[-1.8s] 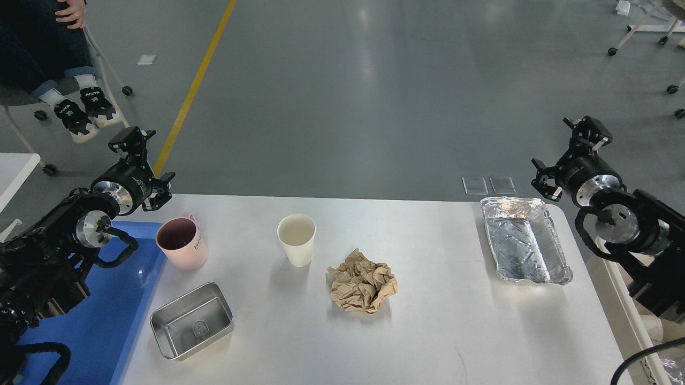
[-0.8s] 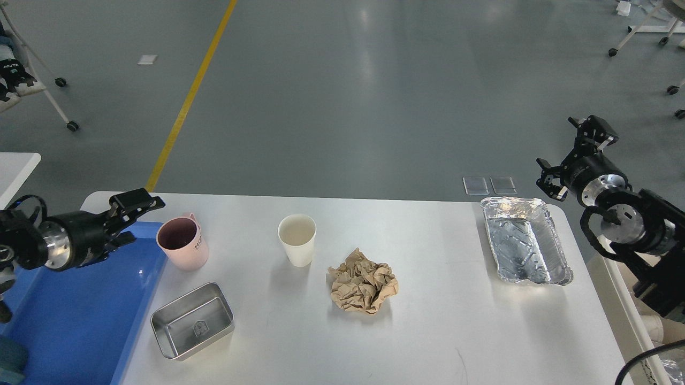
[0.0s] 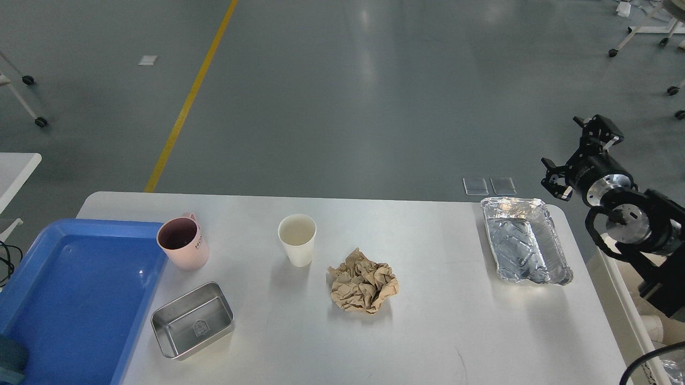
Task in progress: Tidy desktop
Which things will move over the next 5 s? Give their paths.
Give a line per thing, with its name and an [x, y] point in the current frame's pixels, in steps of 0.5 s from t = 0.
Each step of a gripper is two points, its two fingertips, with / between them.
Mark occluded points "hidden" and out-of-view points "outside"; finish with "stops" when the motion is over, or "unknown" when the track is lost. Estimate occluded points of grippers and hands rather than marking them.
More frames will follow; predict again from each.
pink mug: [183, 242] [183, 242] [183, 242] [183, 242] [183, 242] [184, 242] [185, 241] [186, 241] [189, 242] [193, 243] [196, 246]
robot's left gripper: outside outside [44, 205]/outside [133, 215]/[90, 230] [160, 220]/[120, 236] [184, 230]/[147, 247] [191, 232]/[154, 250] [185, 235]/[154, 250] [177, 238]/[155, 248] [176, 244]/[165, 249] [169, 247]/[169, 247]
robot's right gripper: [575, 117]/[546, 154] [575, 116]/[546, 154] [571, 117]/[542, 155] [555, 122]/[527, 158] [518, 125]/[491, 160] [519, 125]/[492, 161] stops

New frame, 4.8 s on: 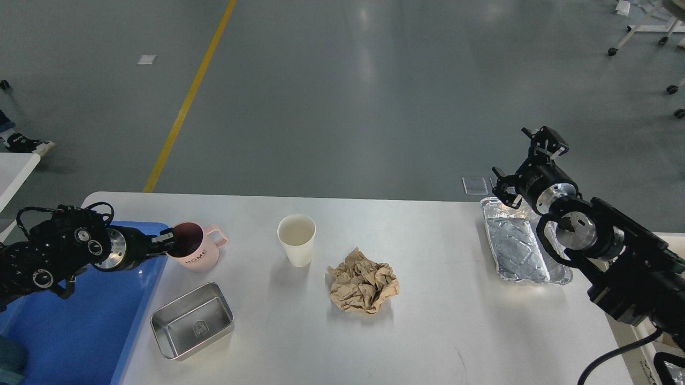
pink mug: [196, 246] [196, 246] [173, 248] [110, 252] hidden [11, 324] [50, 344] [62, 353] [63, 357] stops
robot's left gripper: [169, 247]/[168, 247] [170, 248]/[170, 248] [161, 248]/[161, 248] [7, 261]/[7, 261] outside outside [9, 345]/[9, 345] [28, 356]/[28, 356] [43, 353]/[15, 363] [39, 344]/outside [25, 303]/outside

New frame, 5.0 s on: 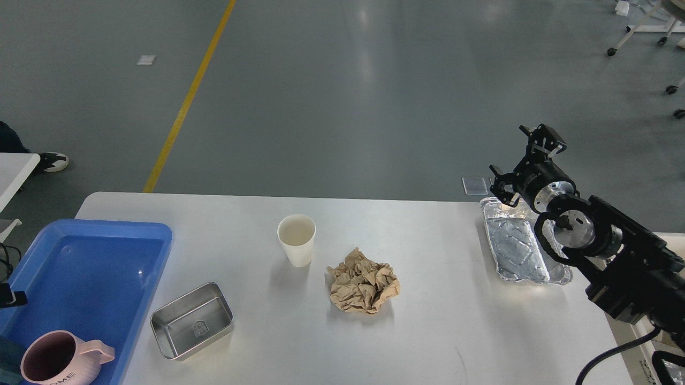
stainless steel box: [192, 321] [192, 321] [192, 321] [192, 321] [192, 321] [192, 321] [192, 321] [192, 321] [192, 321] [195, 321] [210, 319]
robot's left gripper: [26, 306]/outside outside outside [45, 224]/outside [142, 263]/[101, 269] [154, 308]/[114, 320] [172, 317]/[134, 336] [181, 318]/[144, 338] [195, 321]/[159, 339] [182, 332]/[166, 339] [184, 338]/[184, 338]
robot's right gripper: [520, 126]/[493, 162] [524, 125]/[497, 161] [523, 122]/[496, 157] [524, 125]/[497, 161] [526, 127]/[499, 163] [522, 128]/[495, 163] [522, 128]/[495, 164] [525, 128]/[498, 163] [526, 131]/[500, 166] [526, 131]/[500, 167] [531, 137]/[504, 172]

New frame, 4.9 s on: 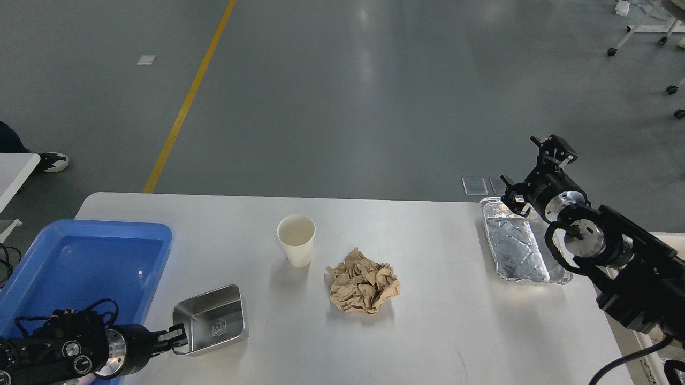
stainless steel box: [210, 320] [208, 313] [146, 291] [21, 239] hidden [9, 184] [63, 188] [83, 205] [74, 238] [76, 253] [94, 264]
robot's left gripper: [184, 337]/[184, 337] [180, 336]/[180, 336] [147, 321]/[147, 321] outside outside outside [30, 206]/[30, 206] [64, 216]/[64, 216] [45, 260]/[45, 260] [45, 273]/[45, 274] [57, 272]/[52, 275]

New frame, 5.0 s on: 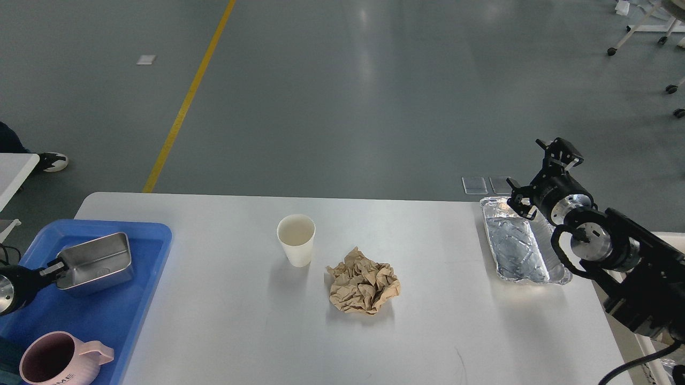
robot's left gripper: [57, 272]/[52, 275] [72, 265]/[43, 283] [76, 190]/[44, 220] [111, 55]/[119, 100] [144, 79]/[175, 118] [177, 120]/[210, 153] [177, 126]/[210, 159] [186, 129]/[219, 162] [179, 127]/[214, 158] [178, 141]/[213, 171] [182, 147]/[217, 176]
robot's right gripper: [536, 139]/[509, 175] [536, 139]/[509, 175] [535, 138]/[509, 173] [537, 138]/[510, 173] [536, 137]/[509, 172] [527, 139]/[504, 175] [499, 144]/[484, 182] [493, 146]/[478, 185] [474, 163]/[474, 200] [601, 207]/[632, 234] outside

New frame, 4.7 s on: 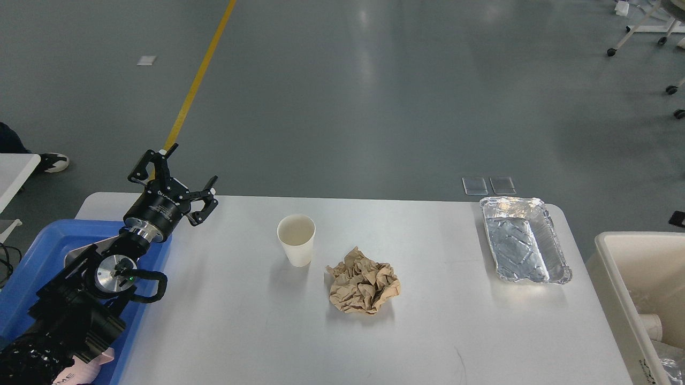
aluminium foil tray: [524, 241] [524, 241] [524, 241] [524, 241] [524, 241] [524, 240] [524, 240] [522, 239] [515, 233] [486, 236] [454, 229]
robot's left gripper: [180, 146]/[215, 176] [183, 147]/[217, 176] [183, 152]/[217, 181] [183, 153]/[217, 182] [181, 162]/[215, 191] [180, 168]/[214, 196] [181, 169]/[214, 198] [180, 169]/[213, 198] [179, 169]/[212, 197] [176, 168]/[210, 197] [188, 169]/[218, 201]
robot's right gripper: [661, 213]/outside outside [645, 267]/[684, 303] [573, 272]/[606, 306] [532, 261]/[561, 293] [517, 252]/[545, 283] [518, 254]/[545, 284] [514, 258]/[536, 283] [525, 272]/[525, 272] [521, 260]/[521, 260] [489, 244]/[489, 244]

